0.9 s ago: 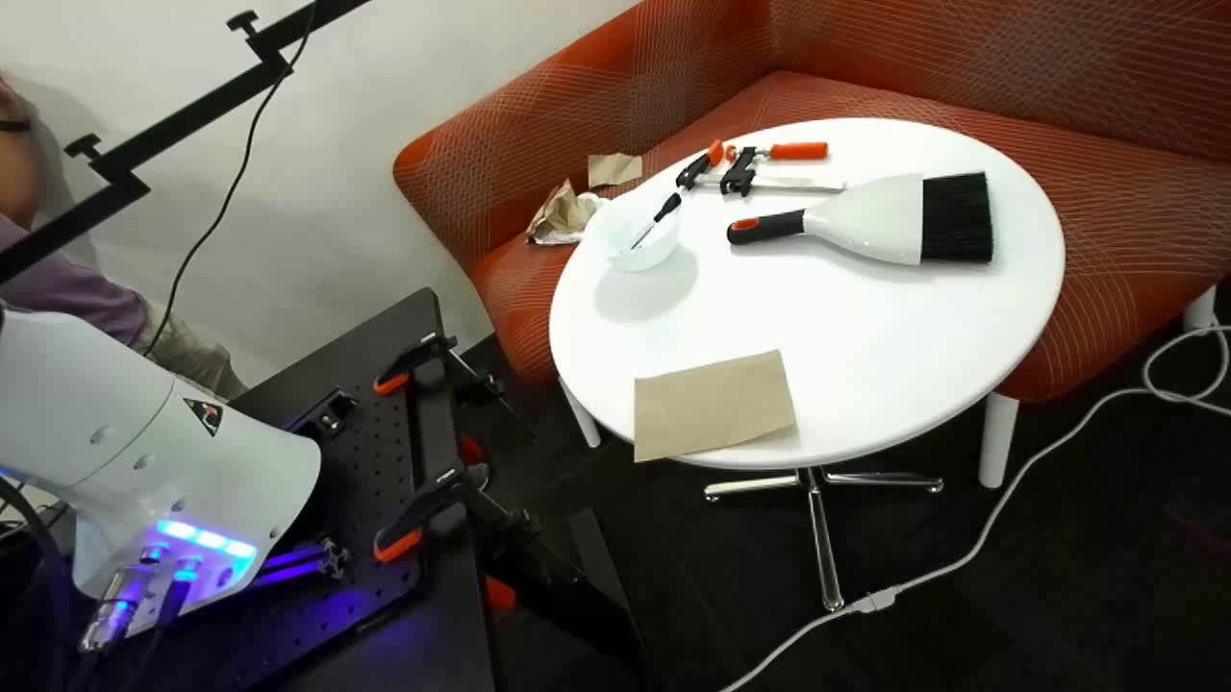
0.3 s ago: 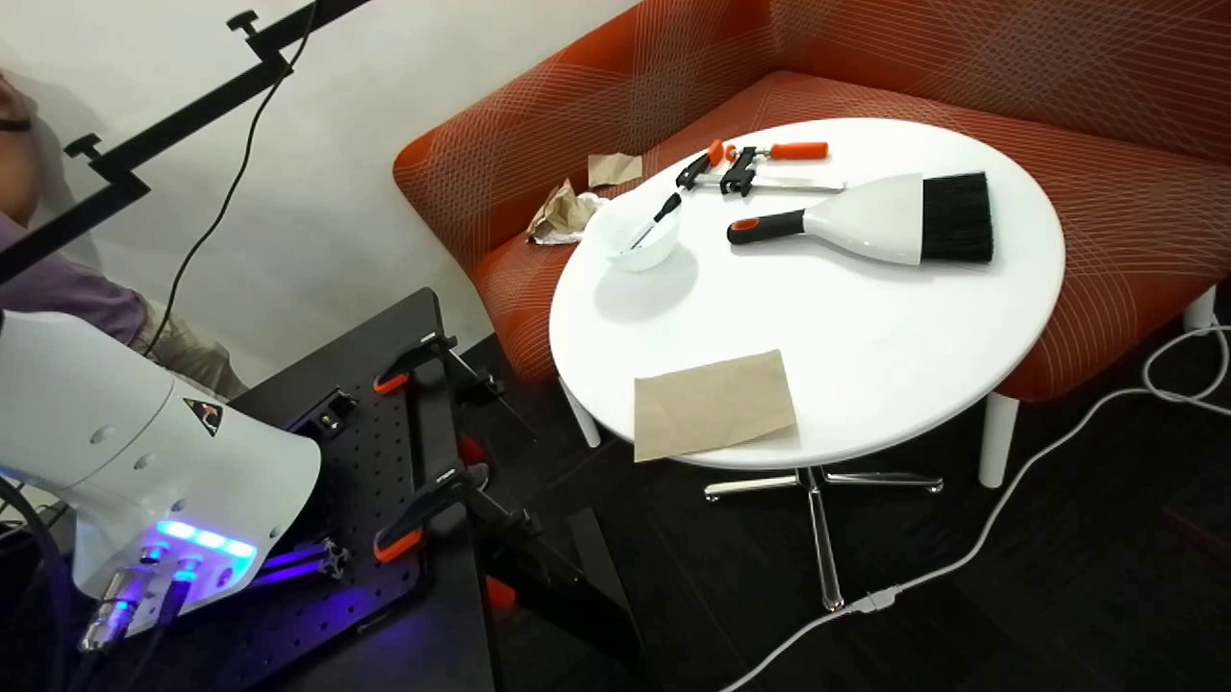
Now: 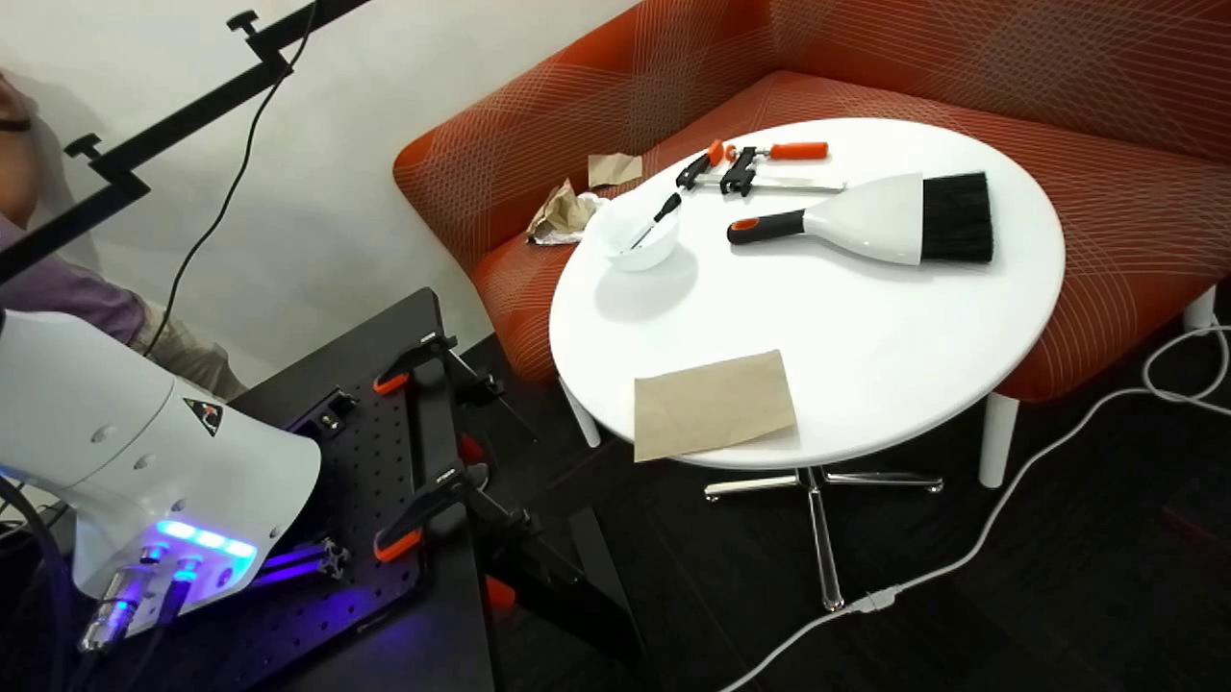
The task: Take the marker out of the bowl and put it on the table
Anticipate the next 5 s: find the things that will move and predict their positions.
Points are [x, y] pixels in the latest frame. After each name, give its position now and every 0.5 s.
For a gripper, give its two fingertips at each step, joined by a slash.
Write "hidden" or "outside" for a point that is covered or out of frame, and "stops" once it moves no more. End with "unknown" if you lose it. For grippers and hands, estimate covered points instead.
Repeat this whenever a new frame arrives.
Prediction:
gripper: outside outside [536, 1]/outside [561, 87]/[557, 59] [558, 95]/[555, 68] [573, 124]/[568, 97] [612, 159]/[603, 133] [629, 188]/[617, 163] [648, 210]/[636, 185] [659, 224]/[650, 199] [665, 222]/[662, 212]

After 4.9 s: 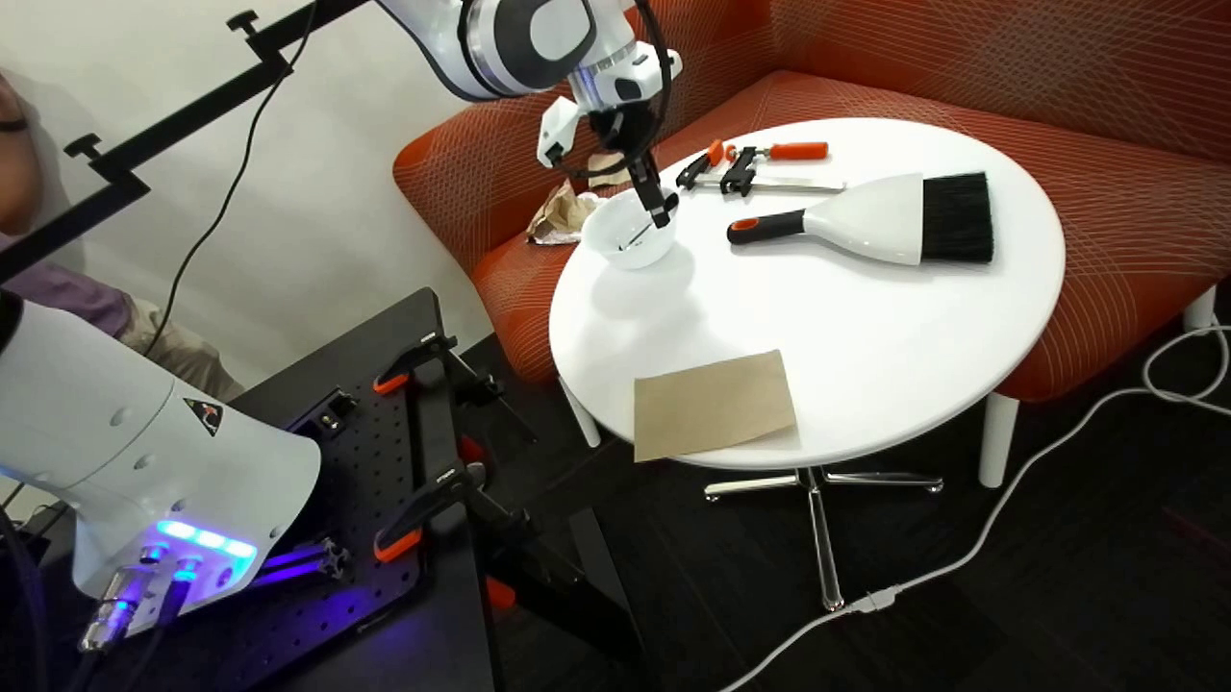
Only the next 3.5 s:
black and white marker: [650, 223] [647, 208] [625, 136] [662, 164] [699, 192] [733, 219] [738, 247] [742, 275]
gripper: [664, 223]/[660, 211] [661, 208]/[660, 202] [639, 134]/[638, 127] [685, 87]/[685, 82] [740, 144]/[740, 138] [752, 219]/[750, 212] [745, 243]/[741, 230] [743, 211]/[731, 180]

